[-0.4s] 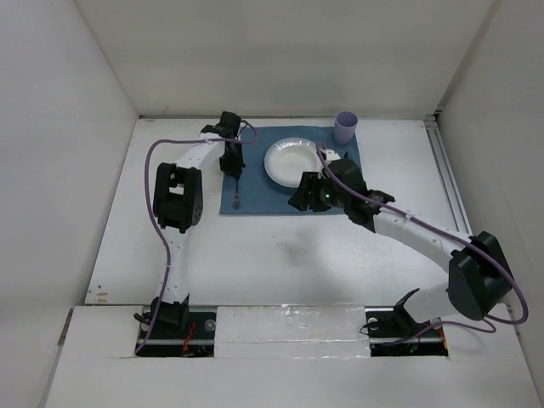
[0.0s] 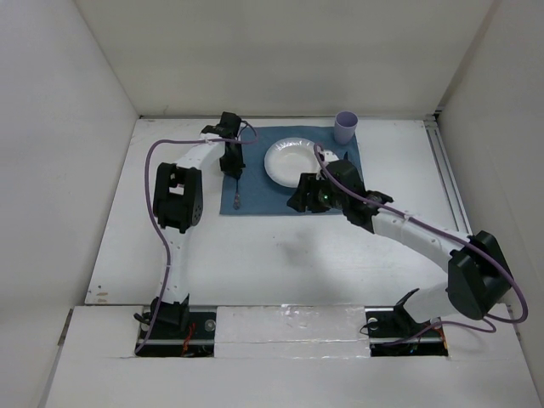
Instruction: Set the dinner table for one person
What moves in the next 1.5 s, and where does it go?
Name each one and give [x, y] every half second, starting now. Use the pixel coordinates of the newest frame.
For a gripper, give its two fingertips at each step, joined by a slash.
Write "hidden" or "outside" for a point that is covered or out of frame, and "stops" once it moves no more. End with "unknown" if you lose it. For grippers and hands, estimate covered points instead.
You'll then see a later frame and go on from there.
robot's left gripper: [238, 177]/[239, 177] [232, 177]/[248, 175] [197, 157]/[227, 146] [146, 193]/[176, 172]
robot's right gripper: [287, 203]/[301, 202] [286, 204]/[300, 203] [293, 198]/[313, 196] [367, 179]/[397, 187]

